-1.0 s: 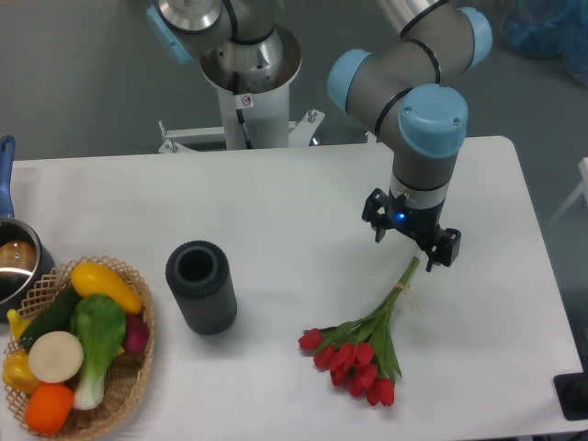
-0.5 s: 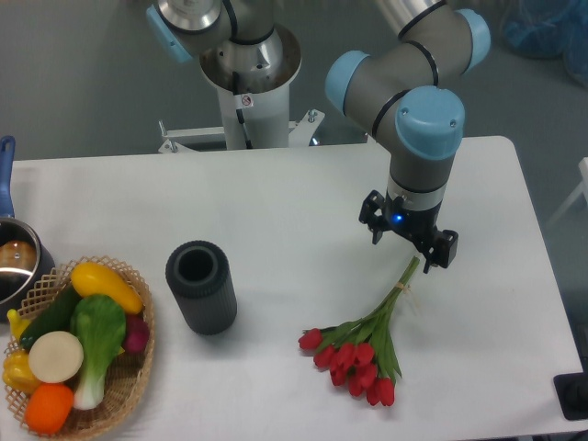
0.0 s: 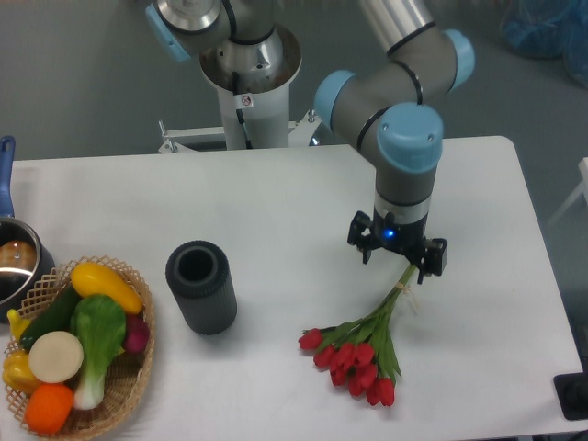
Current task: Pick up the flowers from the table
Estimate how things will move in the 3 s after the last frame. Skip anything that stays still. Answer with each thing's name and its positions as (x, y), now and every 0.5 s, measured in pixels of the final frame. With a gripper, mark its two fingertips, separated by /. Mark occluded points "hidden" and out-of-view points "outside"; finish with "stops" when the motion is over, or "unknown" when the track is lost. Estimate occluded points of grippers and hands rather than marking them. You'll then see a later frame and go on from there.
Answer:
bunch of red tulips: (366, 345) (366, 345) (366, 345) (367, 344) (370, 343) (380, 332) (392, 319)
gripper: (421, 276)/(370, 258) (415, 318)/(368, 295) (412, 334)/(367, 310) (400, 340)/(357, 316) (379, 329)/(379, 329) (388, 321)/(388, 321) (407, 299)/(407, 299)

